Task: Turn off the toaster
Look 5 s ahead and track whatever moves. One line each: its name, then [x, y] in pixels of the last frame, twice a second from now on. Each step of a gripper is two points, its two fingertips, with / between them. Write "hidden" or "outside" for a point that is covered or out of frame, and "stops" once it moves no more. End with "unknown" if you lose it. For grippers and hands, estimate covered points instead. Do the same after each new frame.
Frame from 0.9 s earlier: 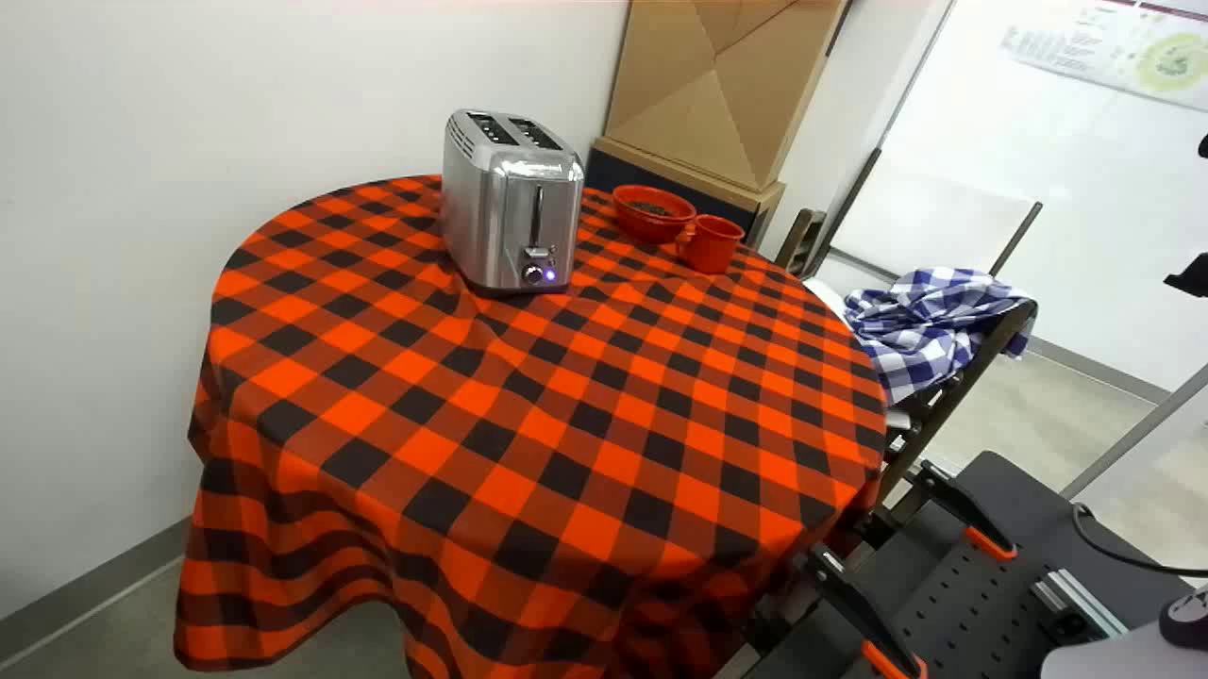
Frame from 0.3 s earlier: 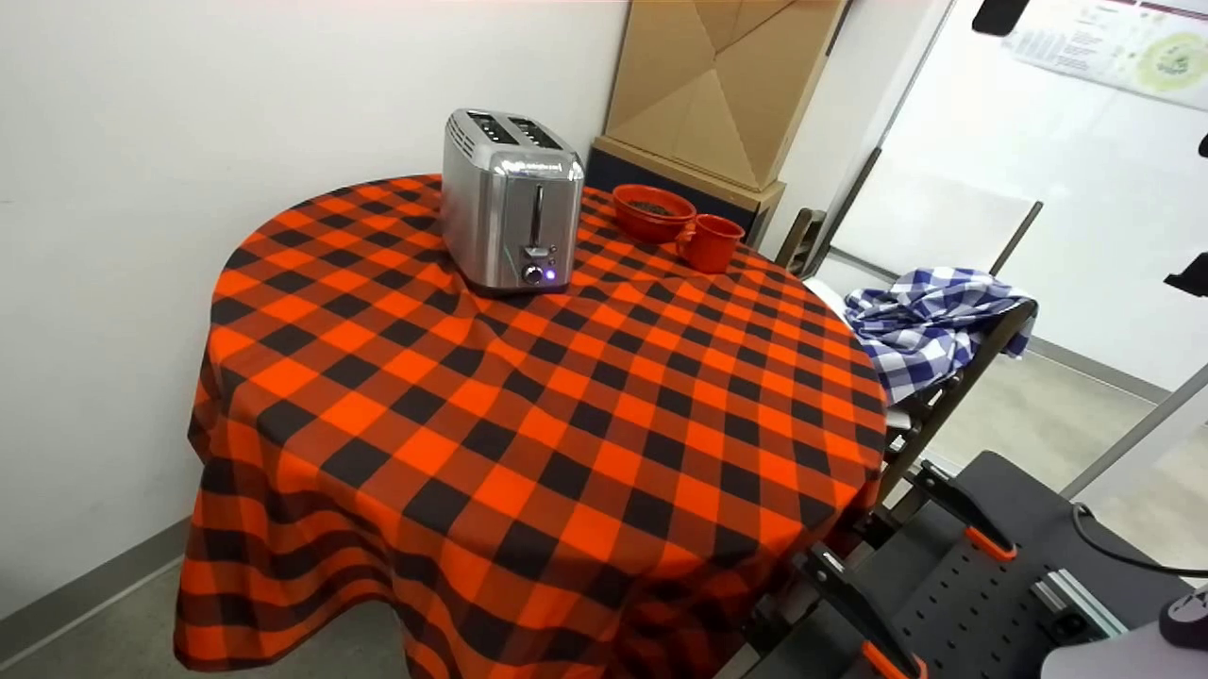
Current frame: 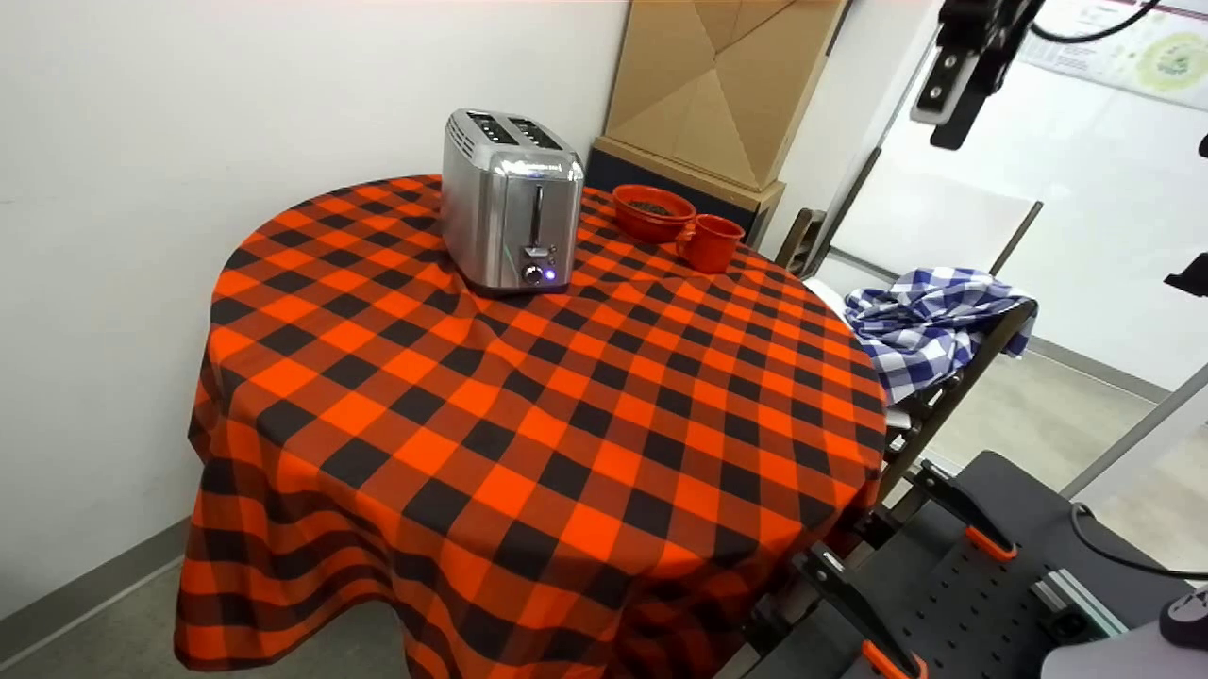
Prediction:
gripper: [942, 146]/[926, 122] [859, 254]/[828, 253] [777, 278]/[744, 291] [705, 270]/[676, 293] [675, 269]/[646, 295] [652, 271]/[621, 297] [636, 269]/[603, 297] [619, 263]/[585, 291] [609, 257]/[576, 287] stops

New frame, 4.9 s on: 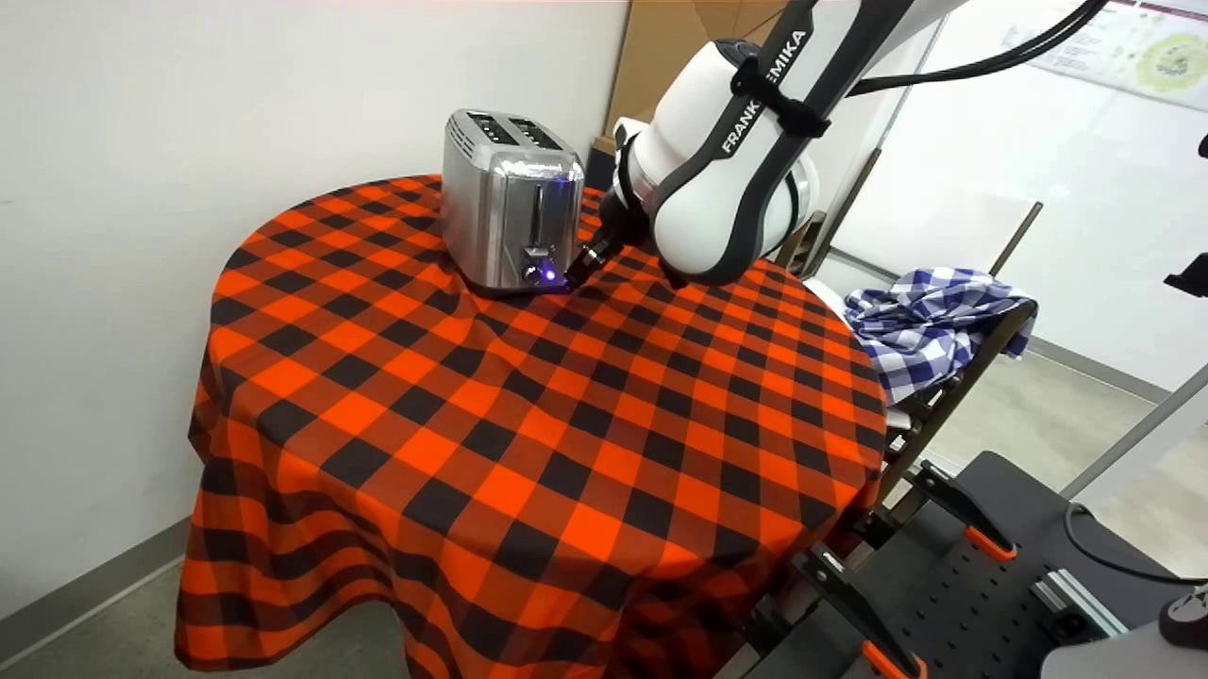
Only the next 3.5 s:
silver toaster lever: [538, 255] [538, 255] [538, 255] [538, 251] [546, 198] stops
gripper: [601, 256]/[568, 287] [596, 250]/[563, 282] [593, 249]/[561, 282] [589, 244]/[557, 278] [587, 242]/[556, 276] [583, 244]/[551, 277] [603, 269]/[568, 294] [663, 254]/[617, 272]

